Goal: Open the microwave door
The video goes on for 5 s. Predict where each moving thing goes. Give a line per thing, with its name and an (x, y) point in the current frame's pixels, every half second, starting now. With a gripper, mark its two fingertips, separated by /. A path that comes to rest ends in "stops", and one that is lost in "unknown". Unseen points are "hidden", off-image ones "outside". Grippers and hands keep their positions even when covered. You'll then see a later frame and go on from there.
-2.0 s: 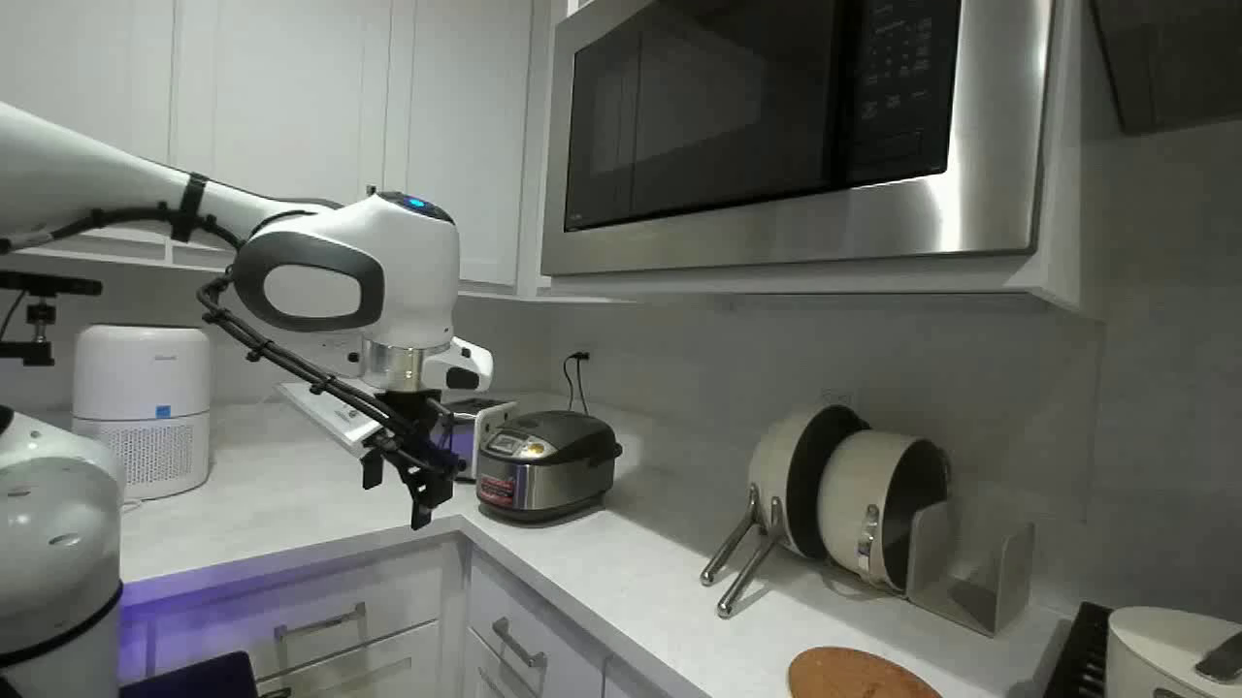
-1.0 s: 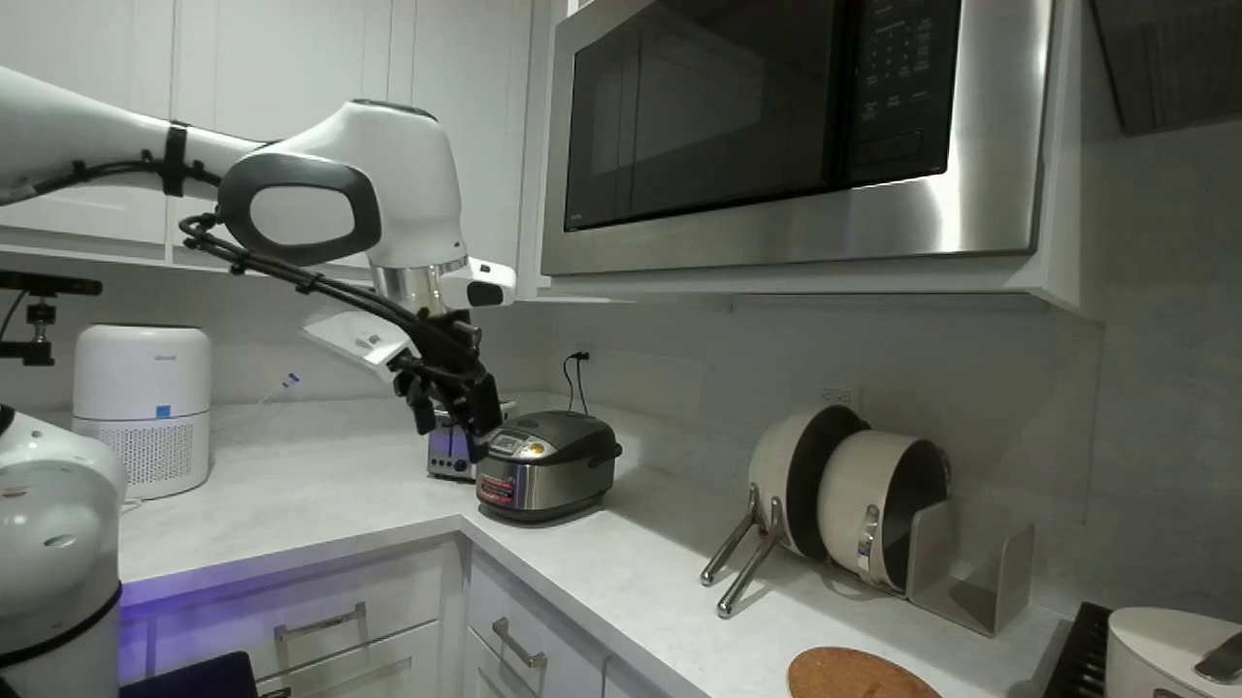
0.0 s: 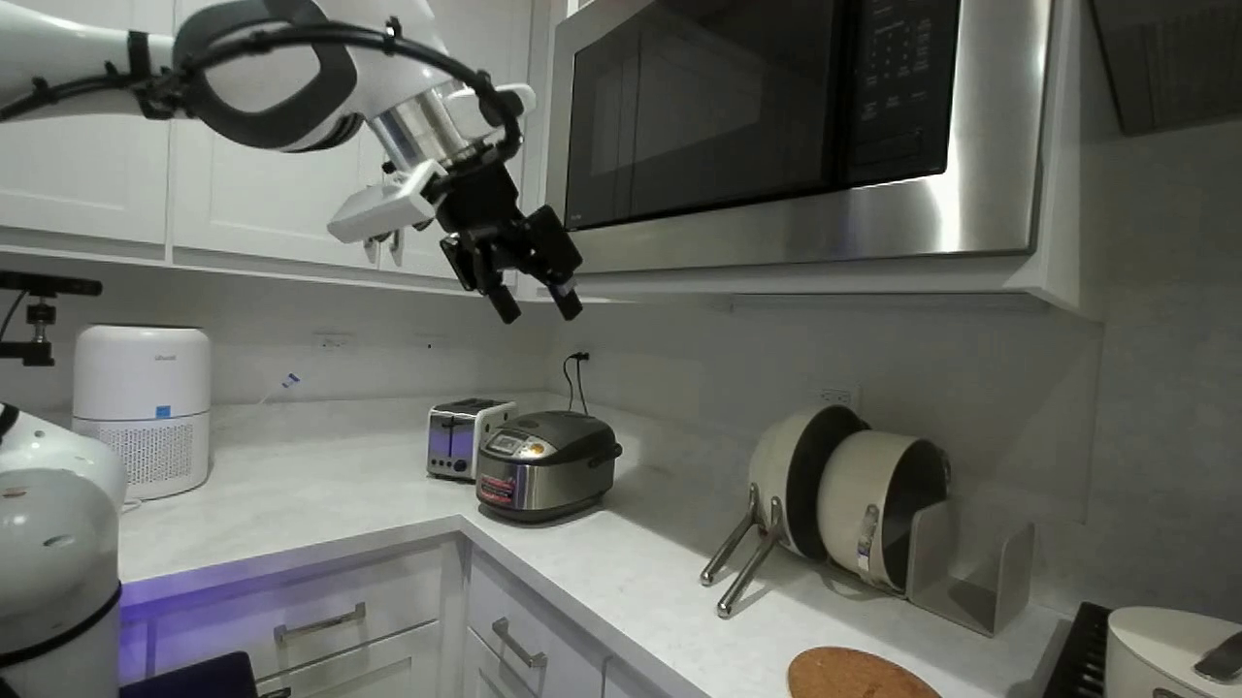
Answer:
gripper: (573, 315)/(515, 320) (636, 225)/(569, 251) (706, 136)/(635, 183) (779, 62)/(708, 129) (834, 50)/(773, 120) (855, 87)/(831, 111) (874, 79)/(873, 80) (870, 117)/(869, 118) (853, 116)/(853, 117) (832, 122)/(830, 123) (813, 114)/(812, 115)

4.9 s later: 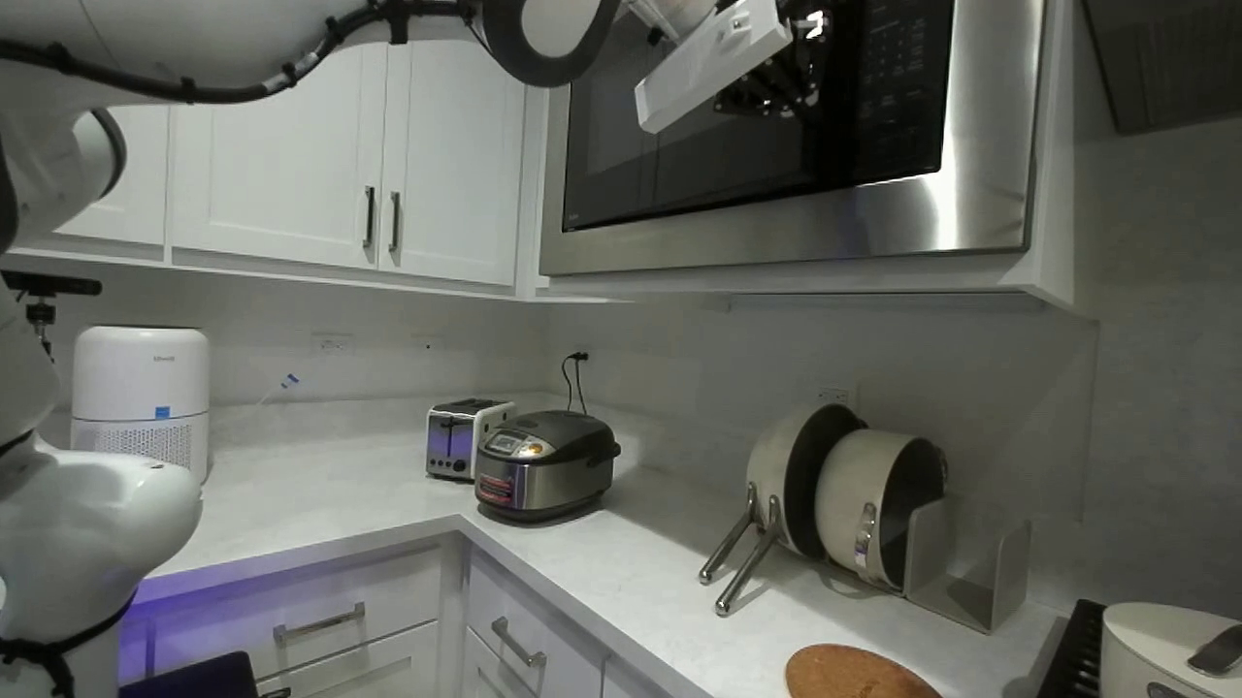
black glass microwave door: (691, 99) (684, 95) (675, 91) (664, 87) (658, 86) (651, 84) (639, 80) (624, 78) (620, 76) (610, 74) (607, 74)
gripper: (817, 116)/(816, 117) (804, 106)/(803, 107) (787, 76)/(786, 77) (770, 69)/(768, 70) (762, 66)/(761, 66) (763, 46)/(746, 64) outside/(708, 53) outside/(682, 73) (746, 0)/(670, 73) (723, 7)/(645, 72) (714, 12)/(636, 72)

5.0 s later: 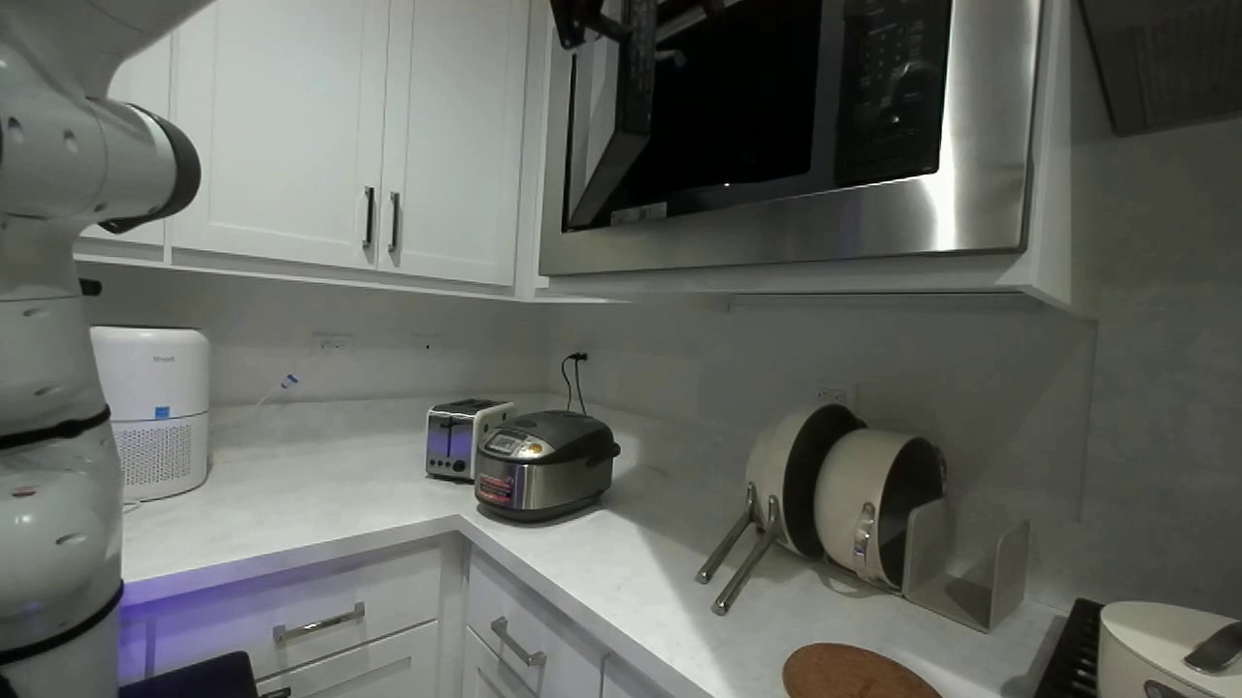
black glass microwave door: (607, 74) (606, 74) (607, 74) (607, 74) (607, 74) (607, 74) (607, 74) (599, 72) (576, 68) (548, 66) (540, 66)
gripper: (714, 12)/(636, 72) (706, 16)/(628, 71) (690, 1)/(613, 60) outside/(566, 7) outside outside (823, 55)/(782, 82) (760, 77)/(759, 78) (705, 62)/(704, 63) (661, 77)/(660, 78) (642, 82)/(641, 82)

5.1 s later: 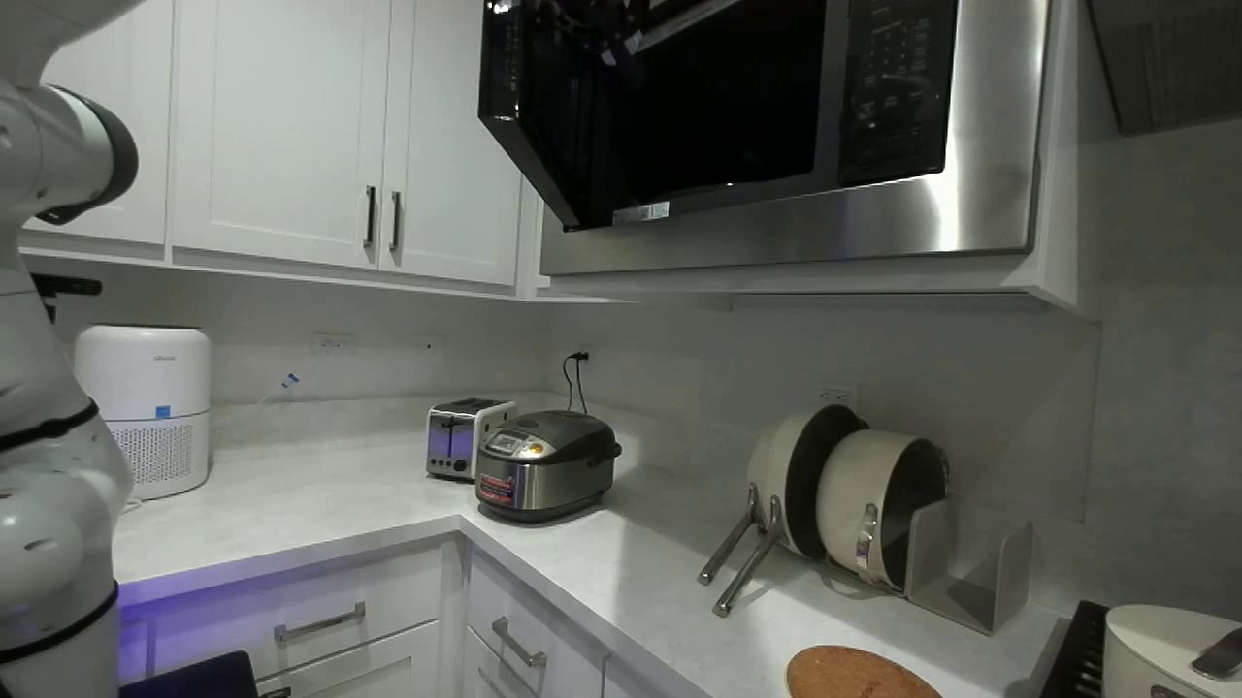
black glass microwave door: (540, 66) (521, 64) (508, 64) (503, 64) (501, 64) (515, 64) (521, 64) (522, 64) (538, 66) stops
gripper: (640, 79)/(640, 79) (600, 79)/(600, 79) (565, 101)/(564, 101) (551, 107)/(551, 107) (556, 94)/(538, 101) (615, 75)/(554, 103) (636, 52)/(563, 95) outside/(597, 44) outside/(623, 0) outside outside

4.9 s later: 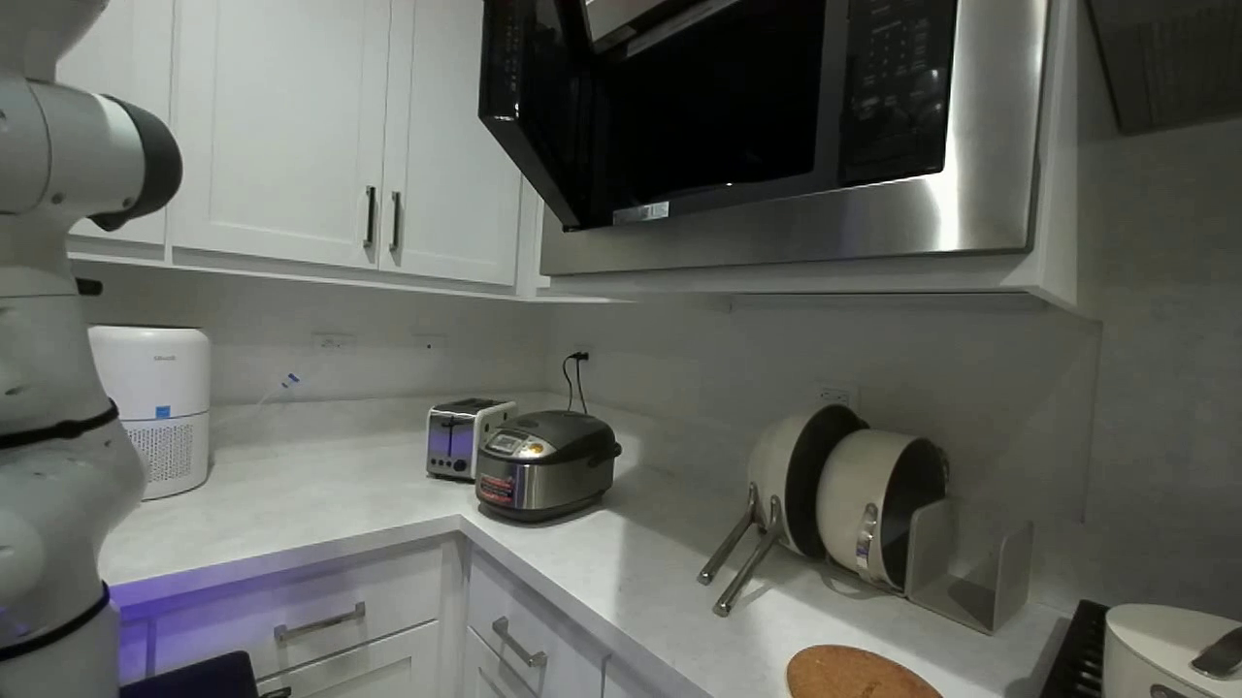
gripper: outside outside outside outside (355, 63)/(237, 53) (487, 113)/(387, 108) (540, 149)/(452, 148) (565, 144)/(483, 151) (557, 119)/(475, 130) (547, 106)/(470, 118) (521, 114)/(484, 121)

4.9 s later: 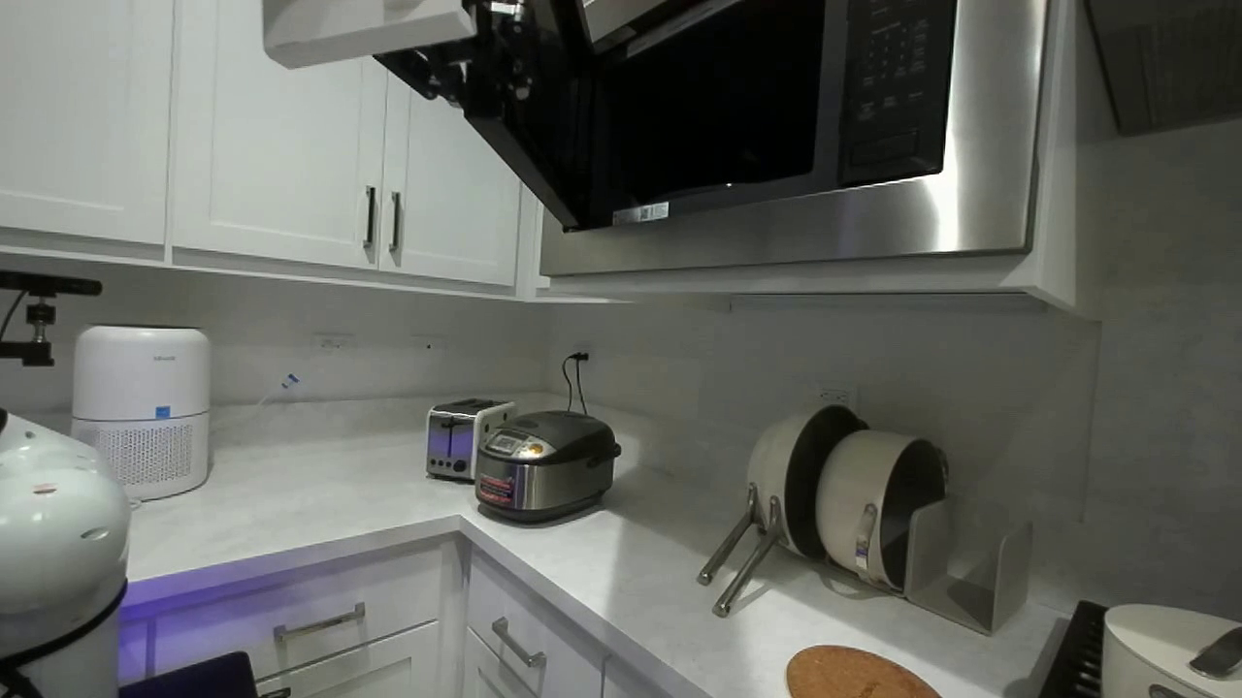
black glass microwave door: (532, 66) (512, 65) (490, 65) (462, 68) (452, 70) (452, 70) (452, 70) (447, 72) (436, 75) stops
gripper: (525, 114)/(487, 121) (498, 112)/(462, 119) (429, 100)/(392, 107) (267, 11)/(178, 37) (327, 42)/(236, 65) (479, 131)/(402, 141) (523, 157)/(451, 163) (504, 178)/(436, 172) (470, 202)/(402, 183) (471, 220)/(406, 197) (520, 236)/(456, 221)

